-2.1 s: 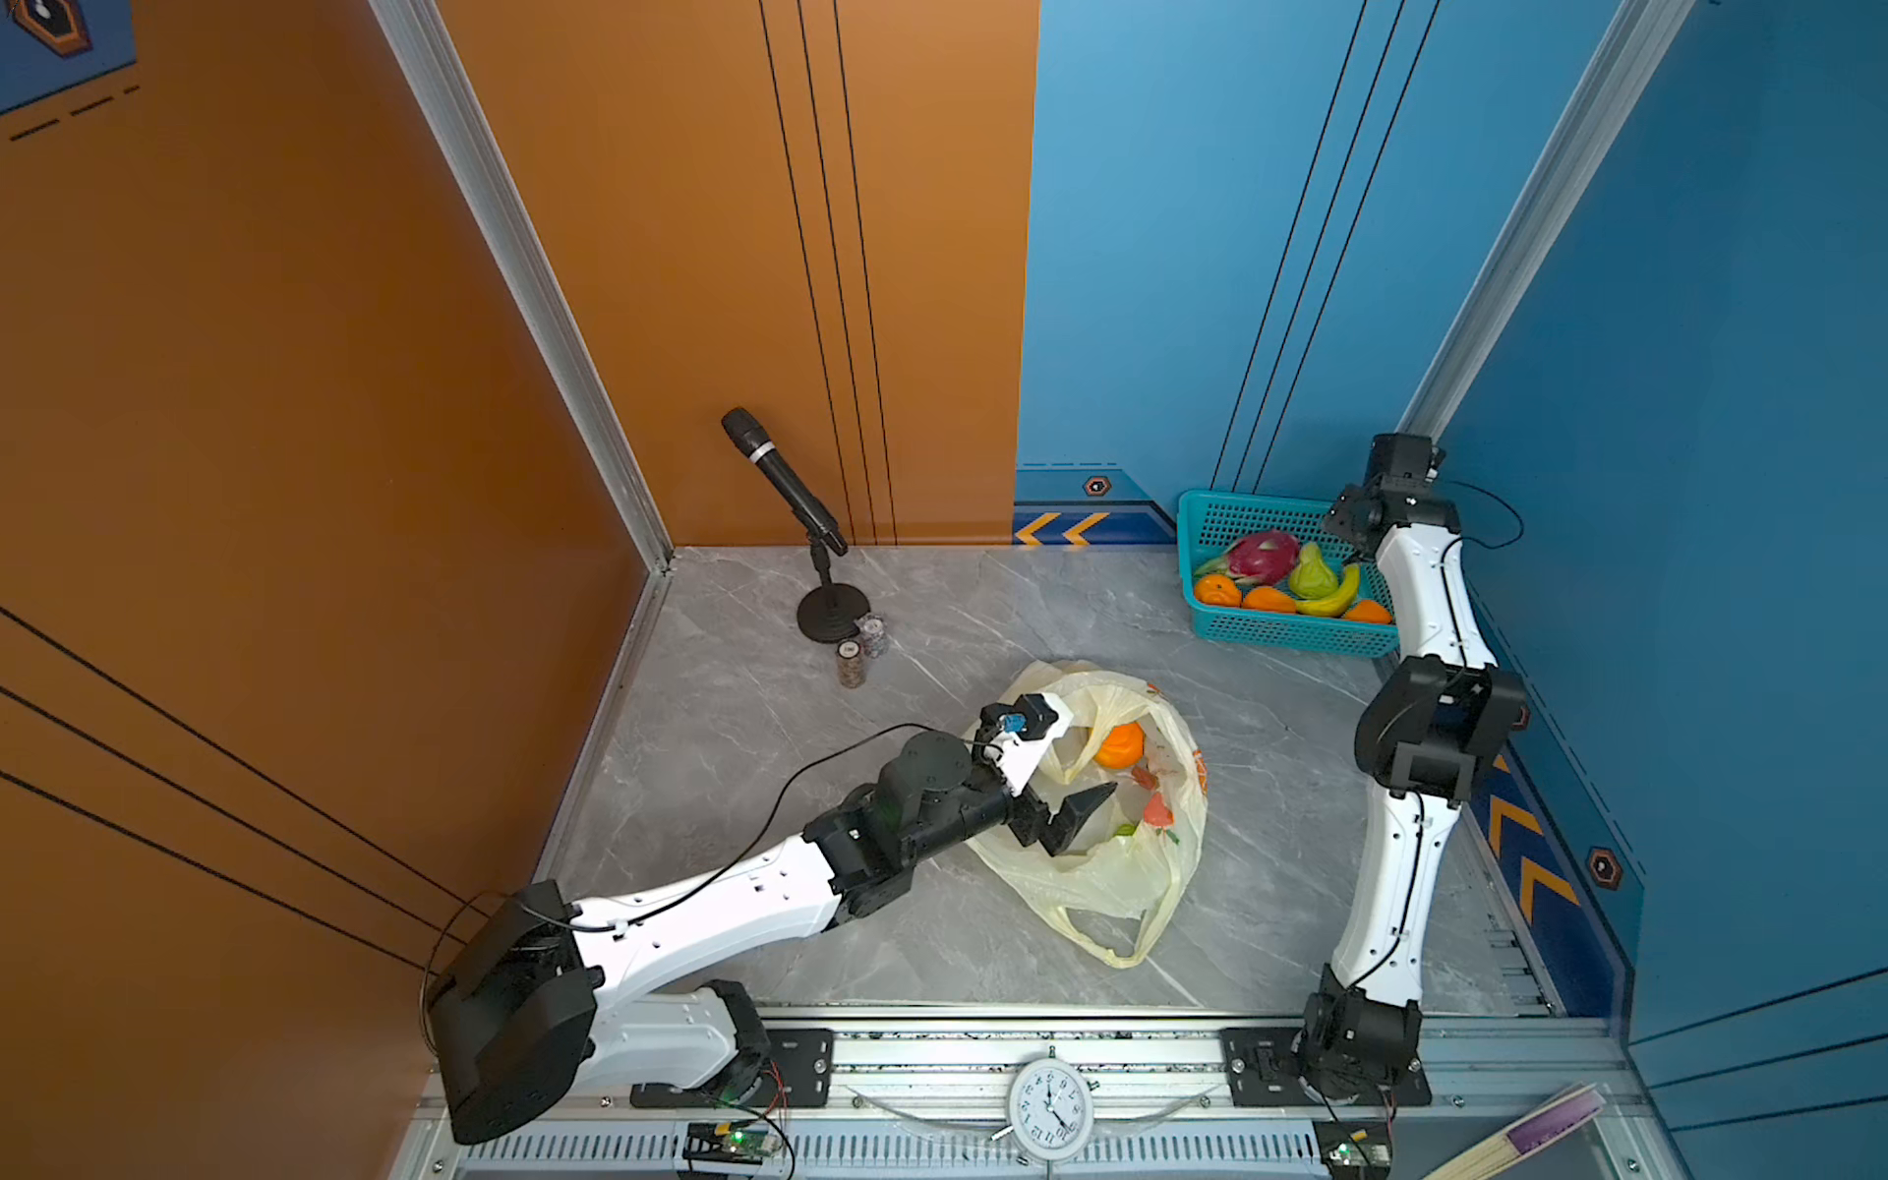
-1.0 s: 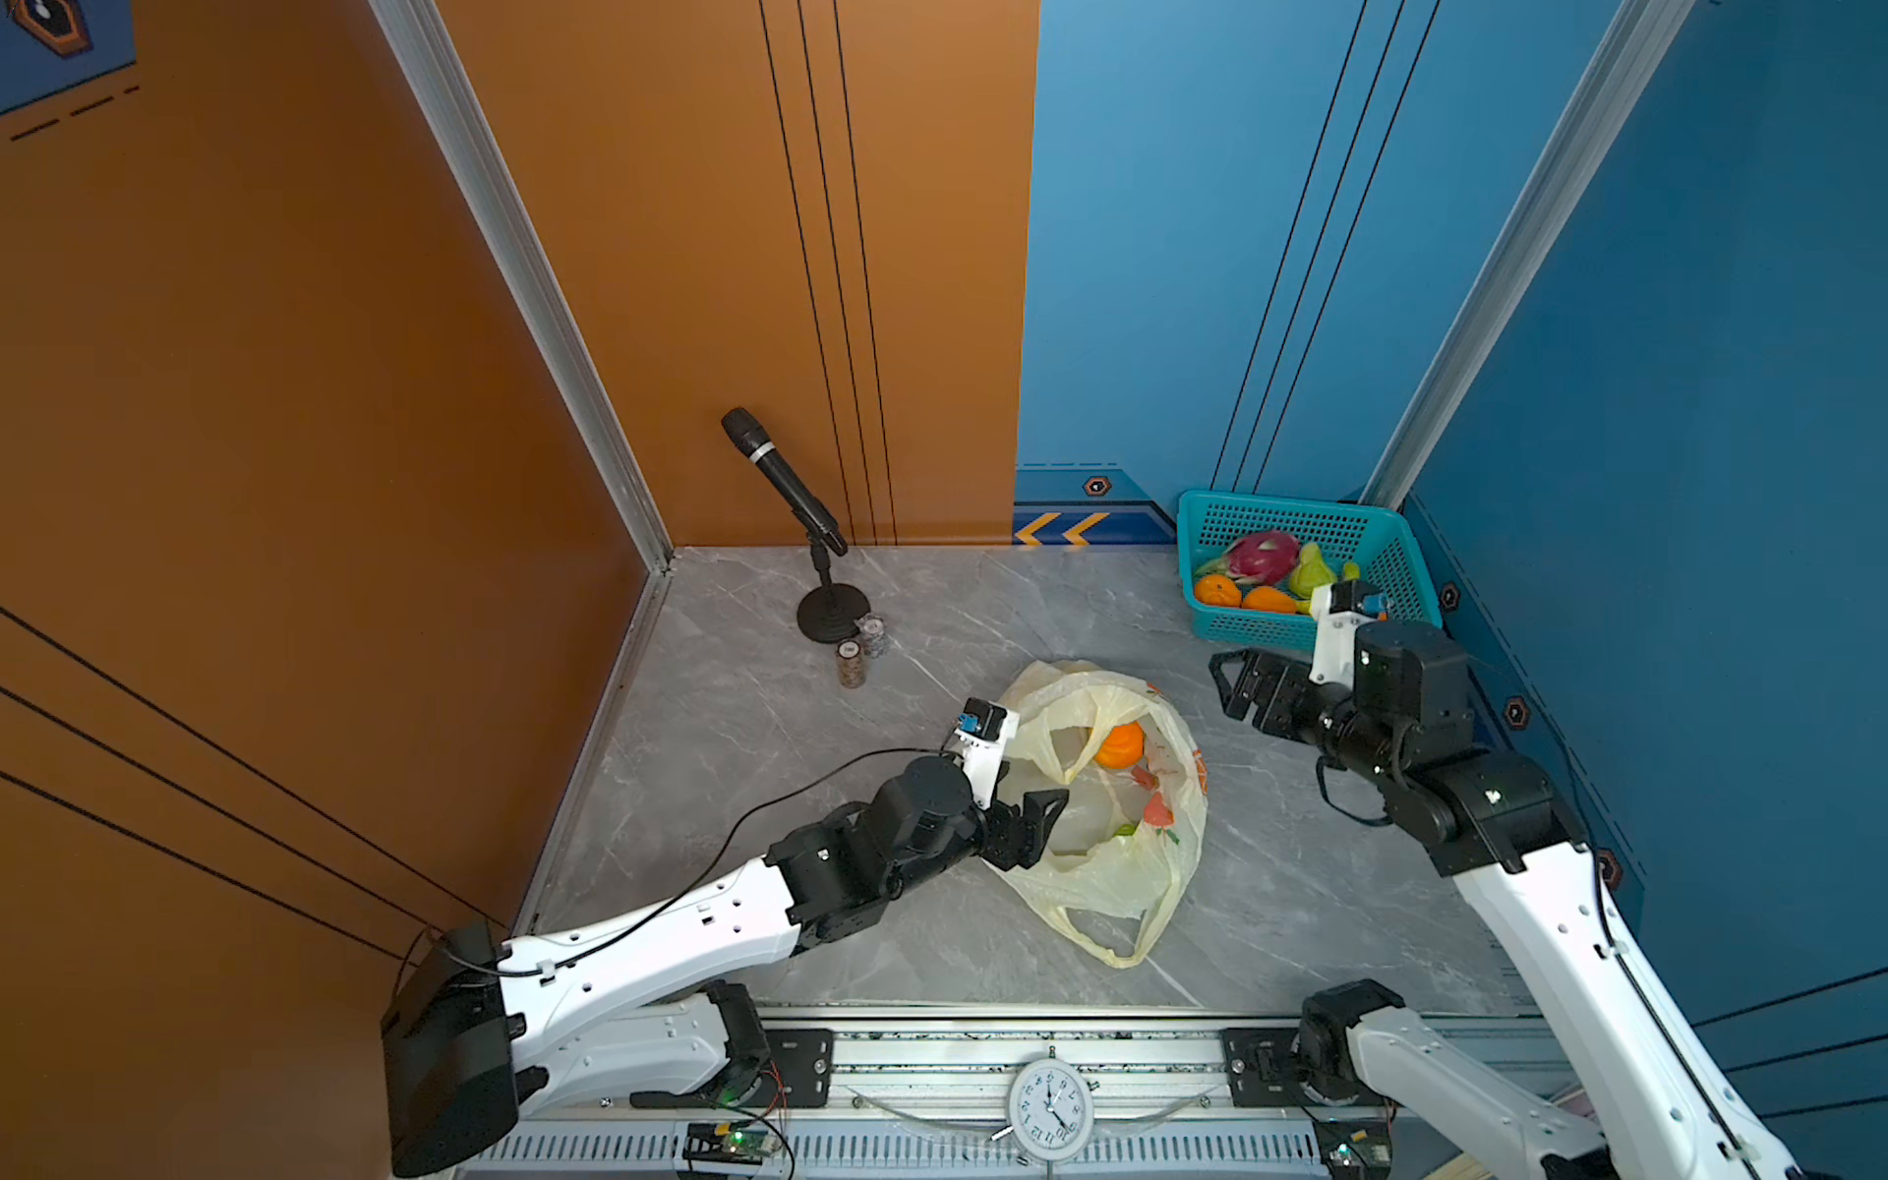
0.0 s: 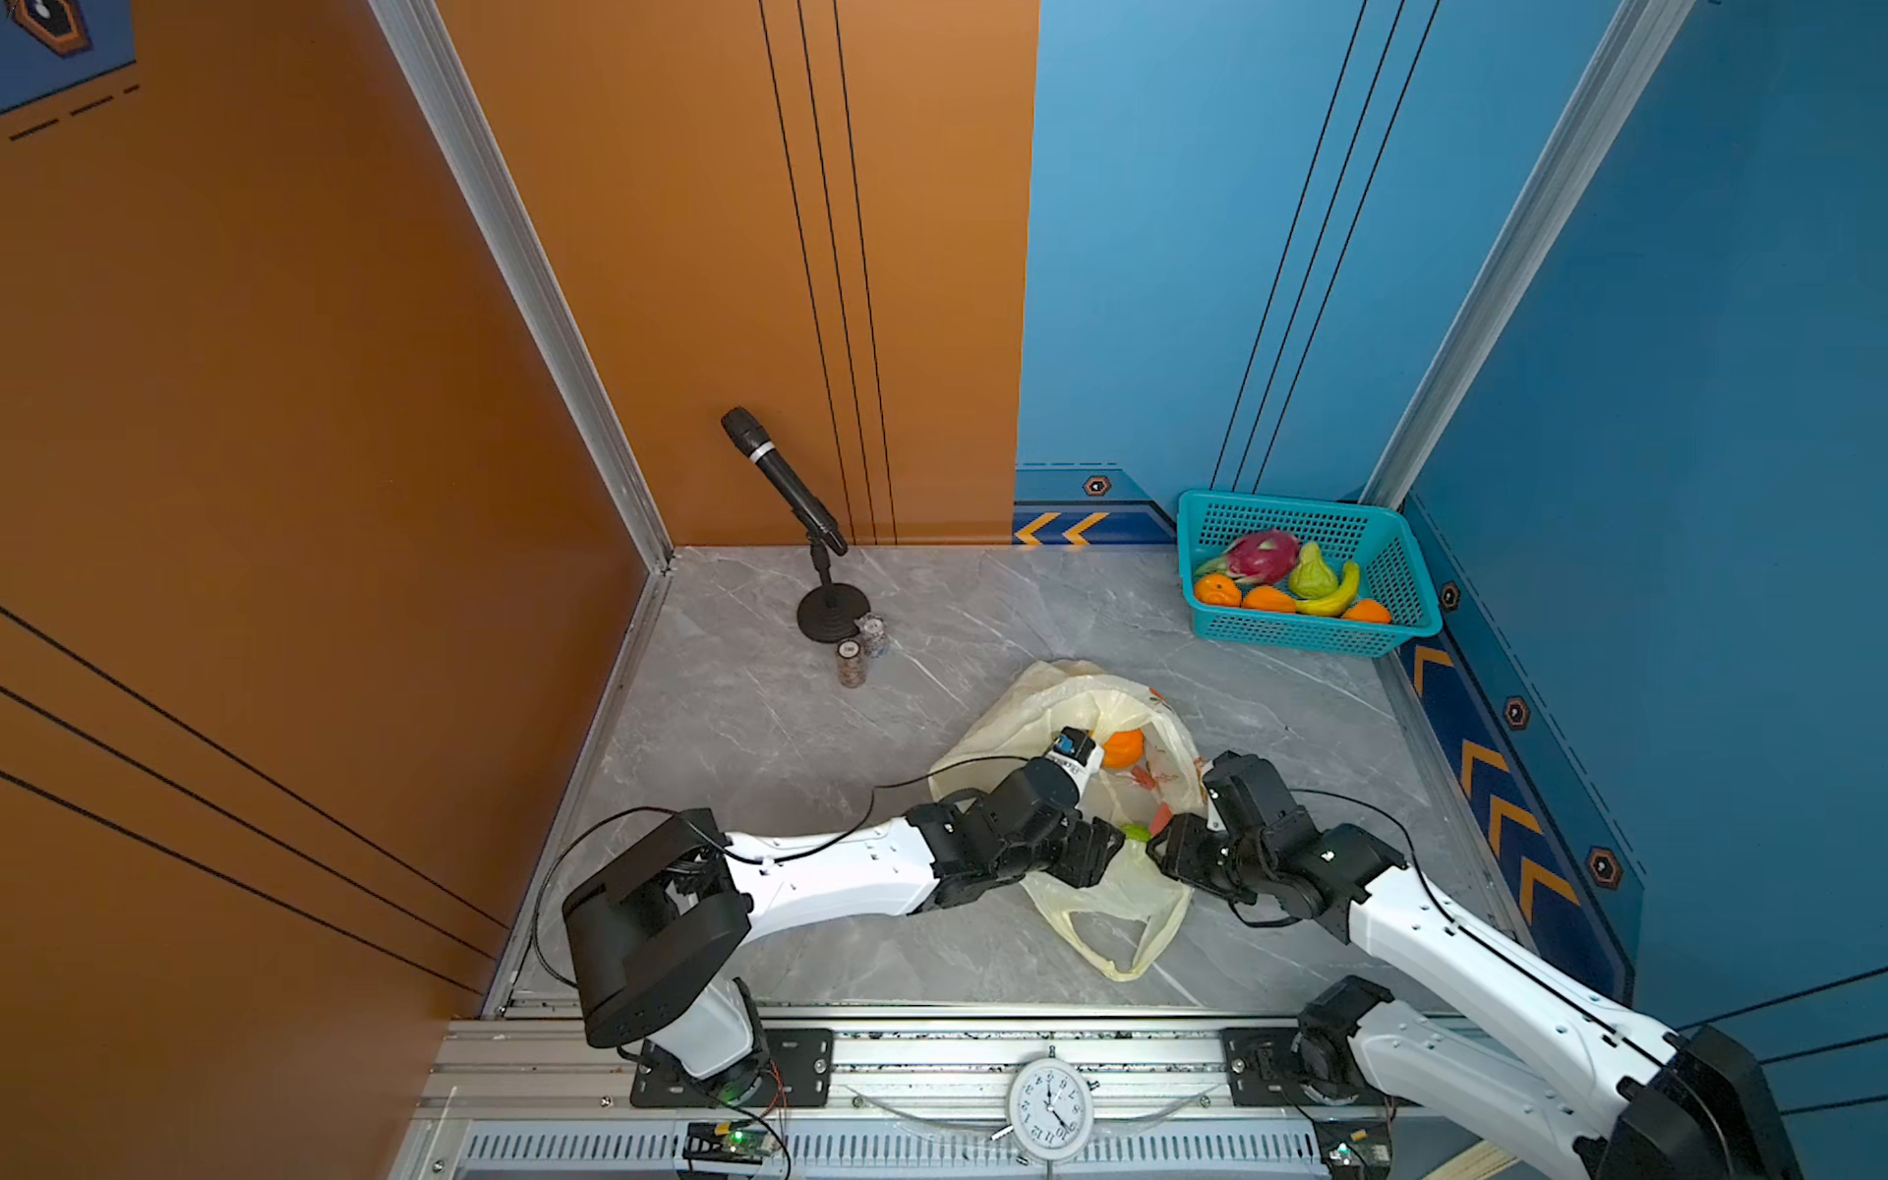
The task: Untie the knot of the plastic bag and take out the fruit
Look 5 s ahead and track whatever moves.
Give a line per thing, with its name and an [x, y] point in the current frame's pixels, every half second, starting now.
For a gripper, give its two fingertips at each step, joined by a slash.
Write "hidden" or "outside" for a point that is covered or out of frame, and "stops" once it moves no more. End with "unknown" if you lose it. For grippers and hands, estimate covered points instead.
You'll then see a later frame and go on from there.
pale yellow plastic bag: [1083, 805] [1091, 819] [1099, 832] [1100, 838] [1110, 838] stops
green fruit: [1133, 838] [1144, 851] [1154, 865] [1159, 873] [1167, 856] [1161, 841] [1167, 852] hidden hidden [1167, 820] [1161, 796]
robot's left gripper: [1083, 823]/[1123, 843] [1097, 809]/[1143, 832] [1113, 804]/[1159, 830] [1128, 826]/[1176, 855] [1145, 846]/[1191, 884] [1133, 835]/[1177, 868] [1143, 815]/[1189, 849] [1146, 831]/[1190, 872] [1152, 830]/[1189, 865] [1154, 808]/[1188, 848] [1151, 778]/[1182, 826]
robot's right gripper: [1149, 849]/[1181, 863] [1147, 868]/[1161, 872] [1177, 911]/[1190, 915] [1178, 907]/[1192, 912] [1195, 900]/[1210, 906] [1194, 897]/[1208, 903] [1190, 899]/[1204, 905] [1192, 896]/[1207, 902] [1194, 893]/[1211, 901] [1188, 889]/[1216, 902] [1197, 817]/[1243, 845]

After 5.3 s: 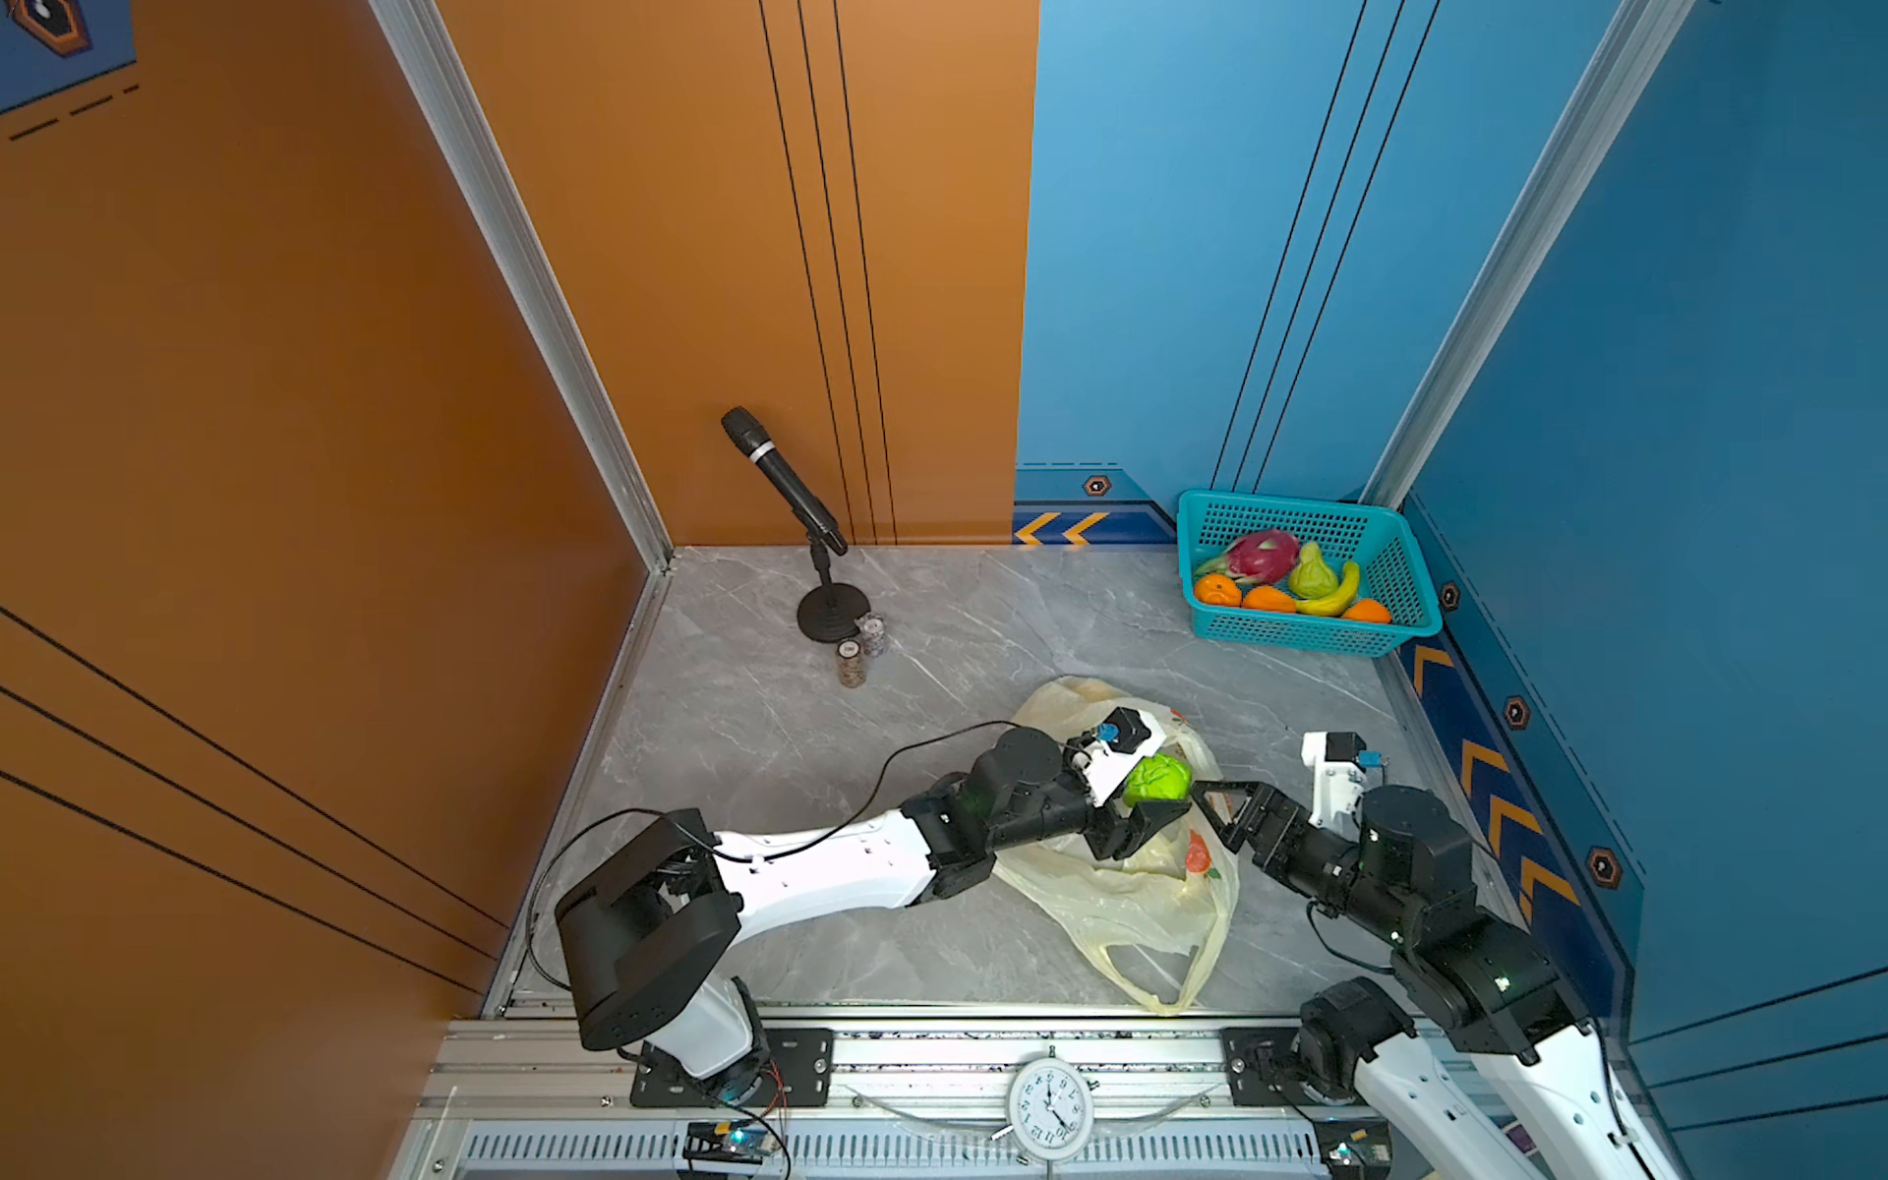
green fruit: [1156, 782] [1165, 773] [1165, 773] [1208, 713] [1252, 642] [1298, 586] [1320, 575] [1313, 589] stops
robot's left gripper: [1155, 756]/[1186, 805] [1173, 747]/[1200, 802] [1167, 738]/[1203, 806] [1127, 715]/[1179, 796] [1109, 706]/[1158, 784] [1111, 691]/[1157, 768] [1102, 680]/[1149, 754] [1096, 680]/[1144, 750] [1100, 684]/[1150, 753] [1111, 718]/[1158, 783] [1120, 755]/[1161, 799]
robot's right gripper: [1193, 788]/[1233, 817] [1172, 763]/[1187, 785] [1171, 763]/[1181, 779] [1206, 688]/[1227, 706] [1251, 622]/[1281, 649] [1293, 562]/[1329, 588] [1321, 538]/[1357, 560] [1306, 573]/[1340, 592] [1299, 563]/[1350, 592] [1339, 507]/[1405, 544] [1259, 673]/[1323, 709]

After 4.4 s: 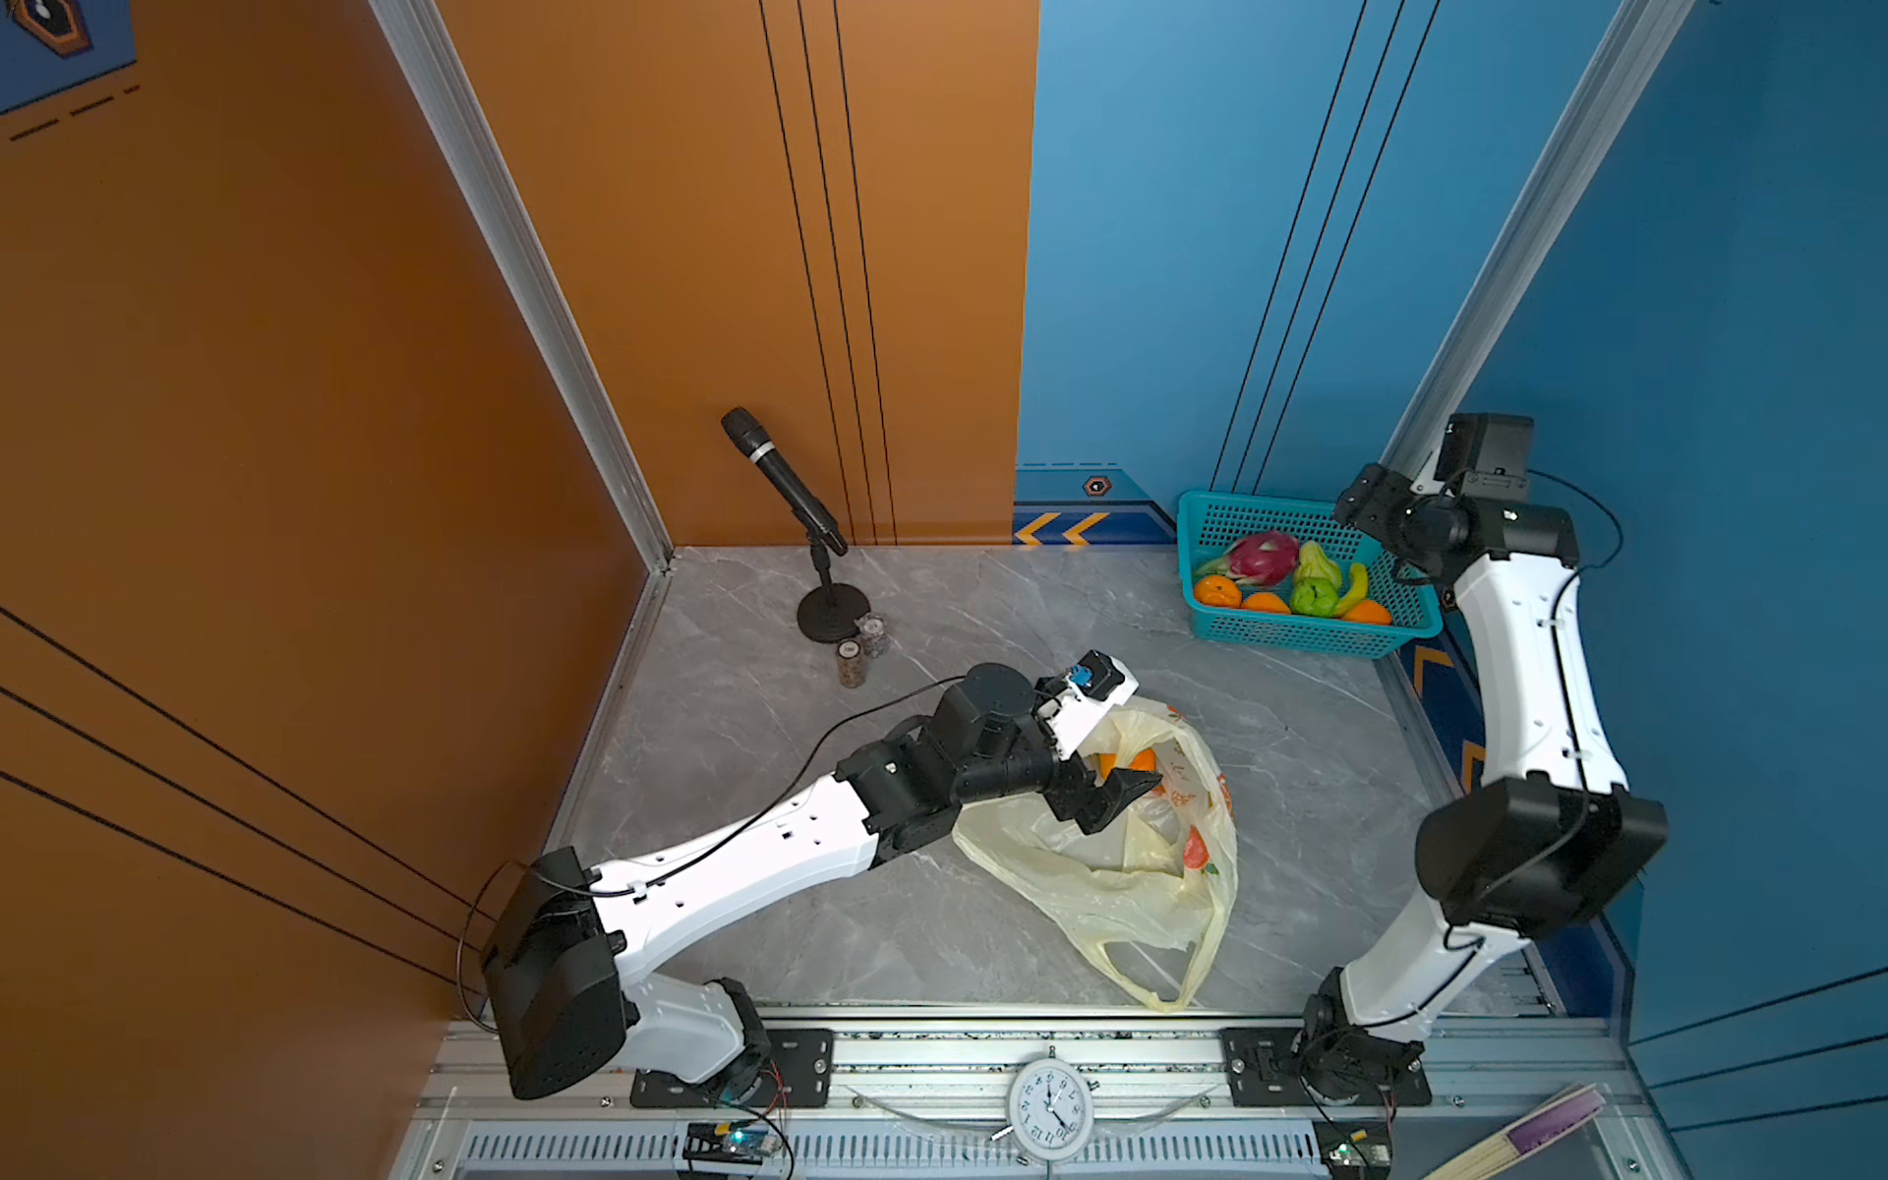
pale yellow plastic bag: [1106, 838] [1111, 833] [1112, 832] [1112, 829] [1112, 823] [1109, 811] [1103, 811] [1103, 796] stops
orange: [1133, 770] [1133, 770] hidden hidden hidden hidden hidden [1139, 735] [1148, 741] [1147, 716] [1132, 683]
robot's left gripper: [1110, 713]/[1158, 781] [1117, 747]/[1160, 795] [1139, 776]/[1167, 804] [1127, 770]/[1151, 793] [1108, 741]/[1146, 770] [1107, 743]/[1145, 768] [1115, 751]/[1143, 769] [1121, 743]/[1149, 763] [1129, 742]/[1156, 766] [1132, 726]/[1157, 755] [1121, 673]/[1147, 700]
robot's right gripper: [1343, 498]/[1407, 535] [1273, 635]/[1338, 671] [1229, 776]/[1287, 815] [1192, 819]/[1246, 850] [1194, 825]/[1216, 837] [1190, 823]/[1212, 835] [1189, 812]/[1220, 830] [1188, 775]/[1209, 787] [1193, 763]/[1214, 776] [1199, 753]/[1230, 774] [1180, 672]/[1215, 707]

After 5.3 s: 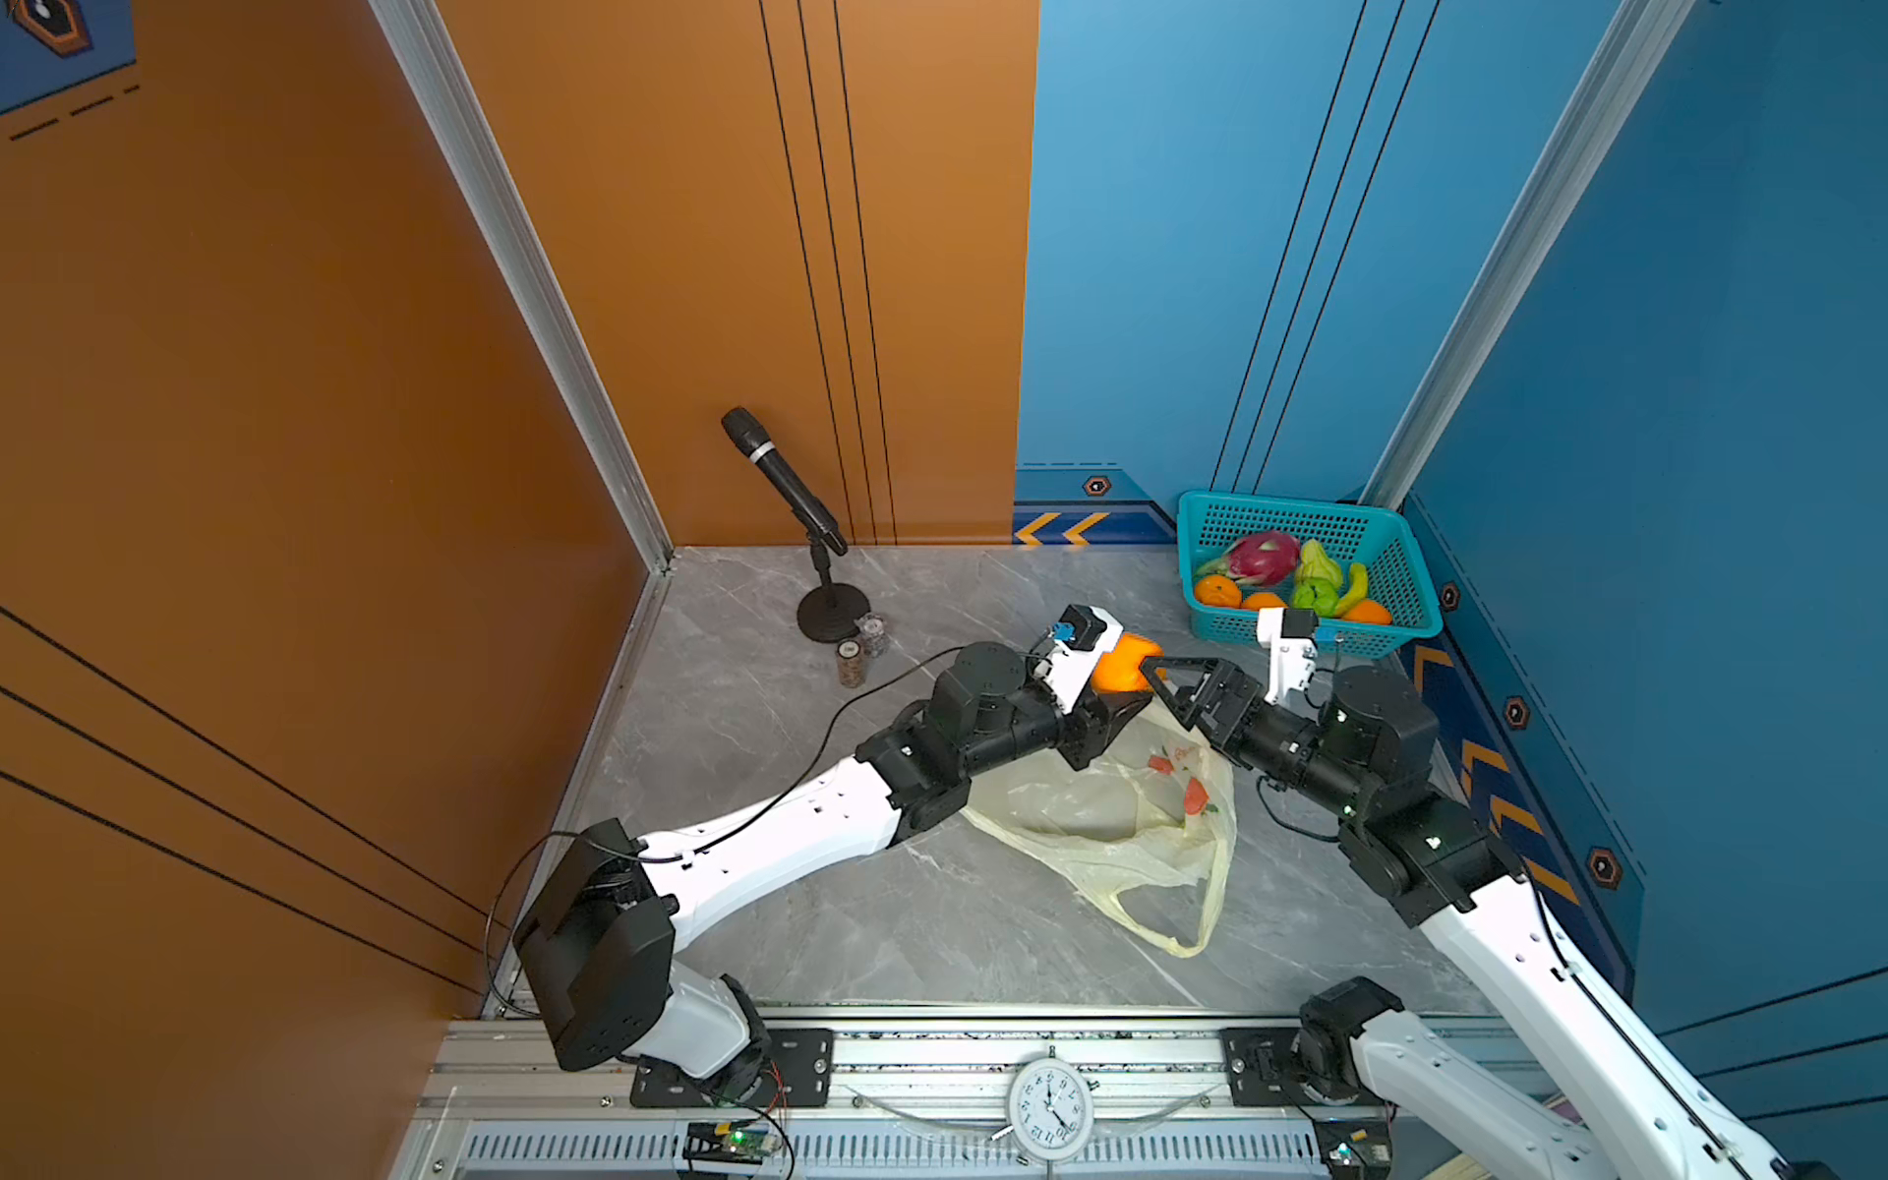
orange: [1124, 667] [1128, 669] [1144, 657] [1194, 613] [1262, 563] [1314, 551] [1346, 566] [1359, 579] [1360, 583] [1365, 584] hidden
robot's left gripper: [1121, 669]/[1148, 695] [1124, 674]/[1150, 702] [1121, 671]/[1159, 715] [1103, 658]/[1149, 717] [1095, 670]/[1140, 733] [1093, 674]/[1138, 739] [1104, 677]/[1147, 741] [1111, 675]/[1154, 735] [1119, 676]/[1163, 733] [1121, 692]/[1165, 746] [1128, 721]/[1166, 768]
robot's right gripper: [1144, 664]/[1176, 692] [1104, 666]/[1134, 686] [1110, 663]/[1132, 678] [1169, 585]/[1194, 606] [1254, 544]/[1283, 572] [1308, 519]/[1342, 544] [1337, 560]/[1369, 582] [1347, 568]/[1376, 591] [1340, 549]/[1383, 585] [1359, 469]/[1420, 508] [1254, 591]/[1323, 613]

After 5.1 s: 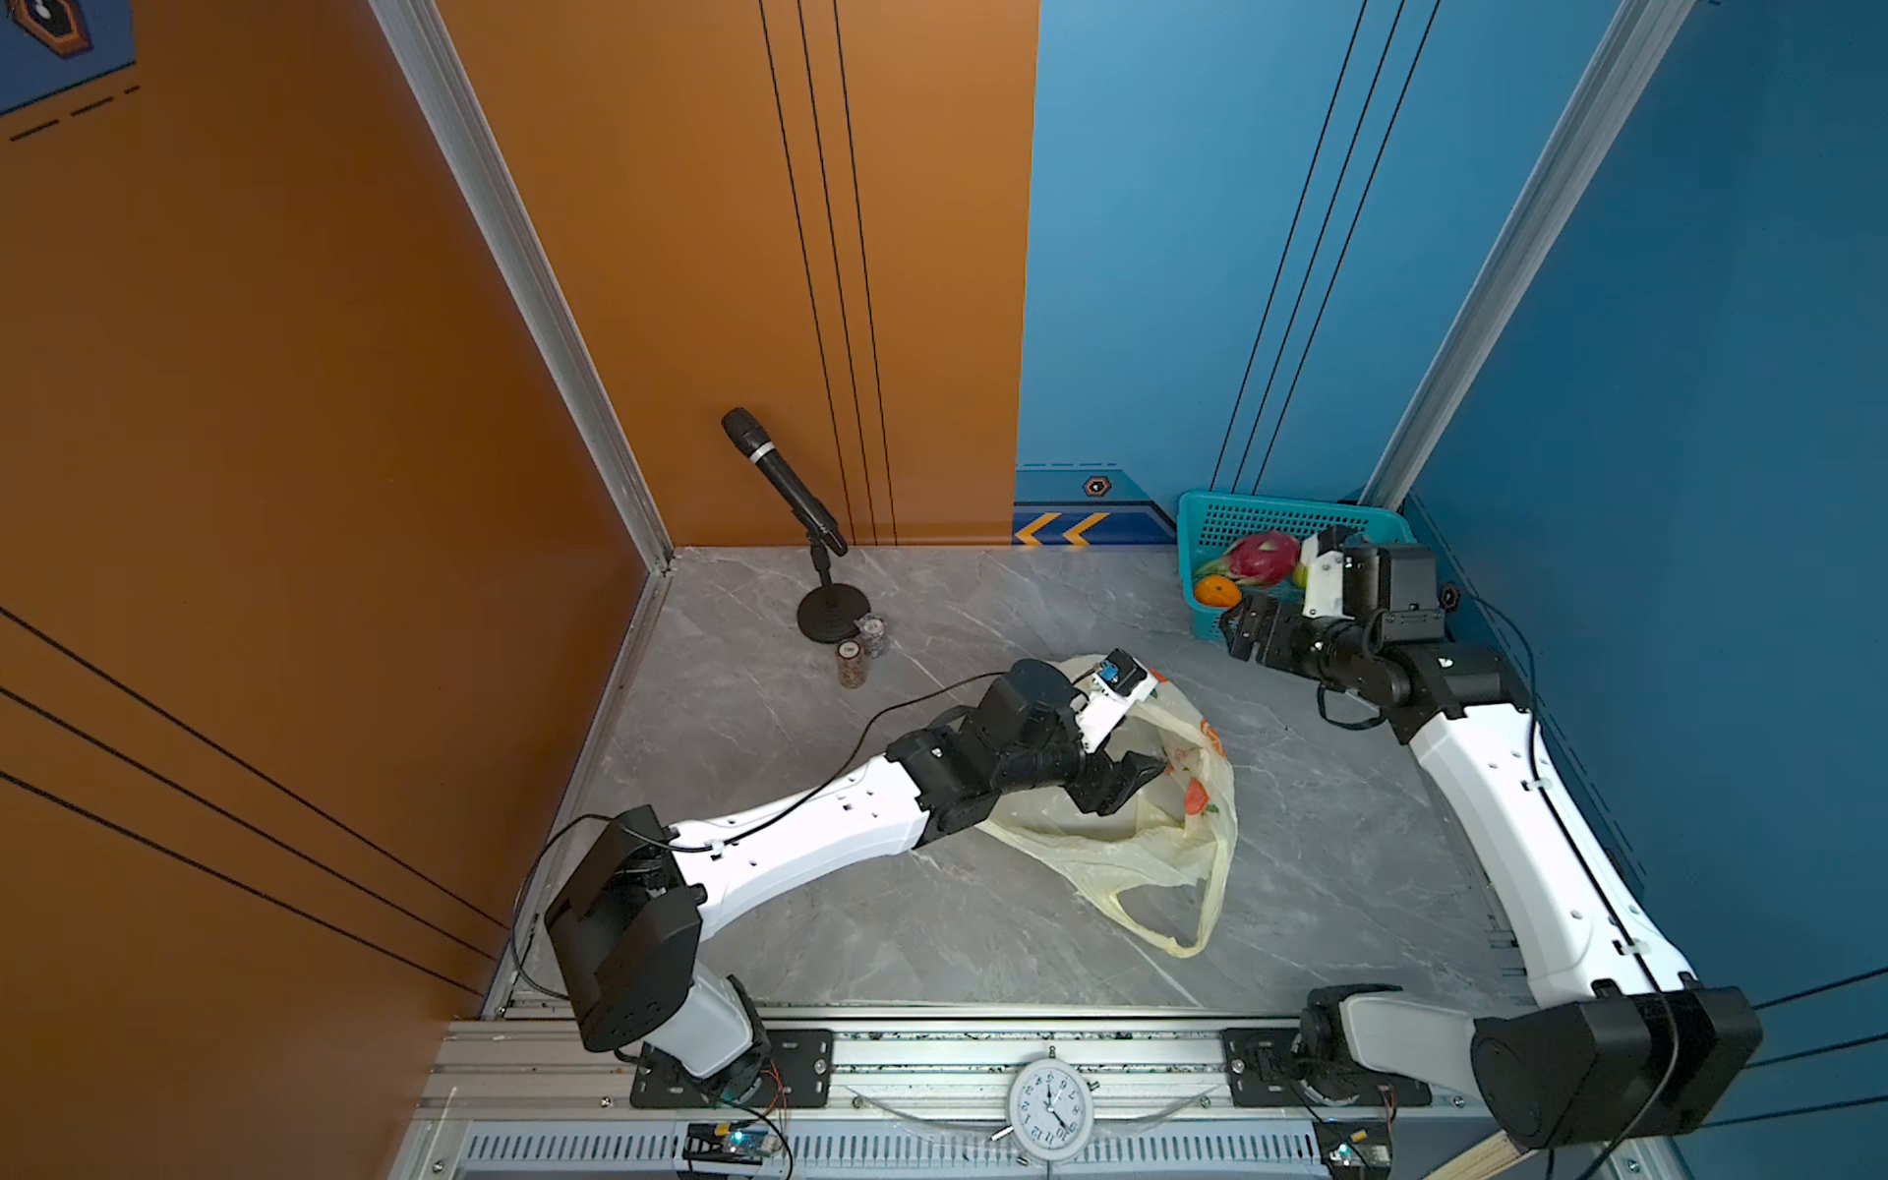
pale yellow plastic bag: [1112, 796] [1111, 795] [1101, 794] [1059, 794] [1031, 796] [1022, 794] [1033, 779] [1047, 758] stops
robot's left gripper: [1126, 725]/[1164, 769] [1121, 744]/[1155, 772] [1091, 722]/[1127, 745] [1055, 711]/[1094, 733] [1044, 706]/[1093, 732] [1053, 715]/[1093, 735] [1069, 698]/[1108, 717] [1057, 718]/[1095, 736] [1060, 710]/[1099, 728] [1048, 687]/[1088, 707] [1051, 680]/[1088, 709]
robot's right gripper: [1223, 620]/[1293, 639] [1113, 663]/[1174, 675] [1067, 614]/[1118, 633] [1055, 657]/[1082, 668] [1043, 695]/[1069, 706] [1035, 696]/[1064, 709] [1080, 652]/[1128, 675] [1130, 644]/[1182, 677] [1133, 703]/[1190, 729] [1143, 738]/[1206, 762] [1137, 702]/[1194, 732]

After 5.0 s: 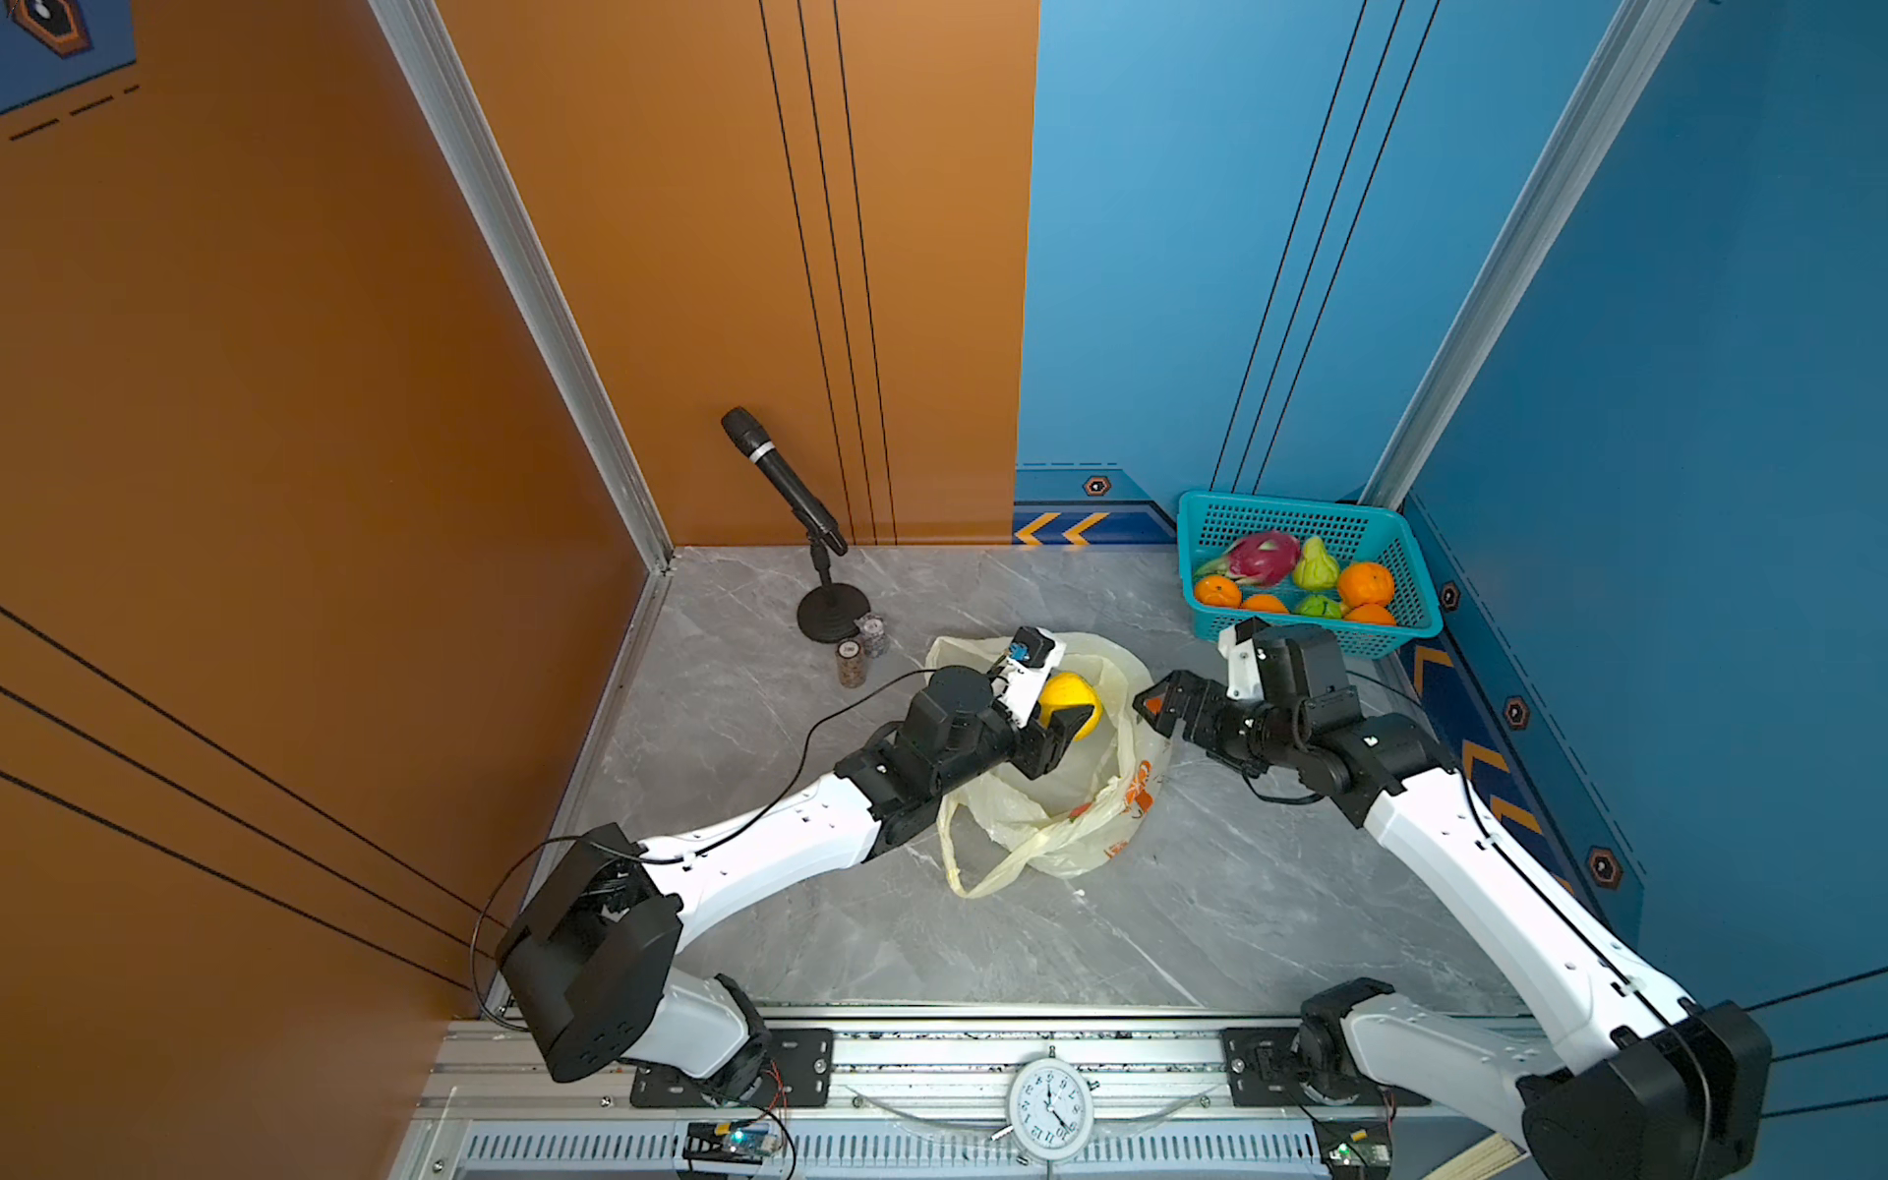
yellow fruit: [1068, 705] [1081, 687] [1086, 679] [1091, 673] [1139, 630] [1260, 538] [1321, 513] [1327, 534] [1307, 563] stops
robot's left gripper: [1051, 680]/[1088, 709] [1069, 655]/[1103, 694] [1076, 652]/[1108, 694] [1076, 653]/[1109, 696] [1038, 632]/[1096, 697] [1021, 658]/[1078, 723] [1020, 662]/[1076, 729] [1008, 667]/[1063, 736] [995, 671]/[1052, 739] [977, 667]/[1039, 734] [955, 671]/[1021, 735]
robot's right gripper: [1137, 702]/[1194, 732] [1112, 652]/[1146, 684] [1077, 669]/[1101, 693] [1076, 670]/[1098, 690] [1121, 619]/[1142, 638] [1264, 516]/[1300, 544] [1316, 494]/[1353, 525] [1317, 510]/[1358, 536] [1297, 542]/[1335, 565] [1285, 558]/[1321, 582] [1321, 486]/[1375, 522]

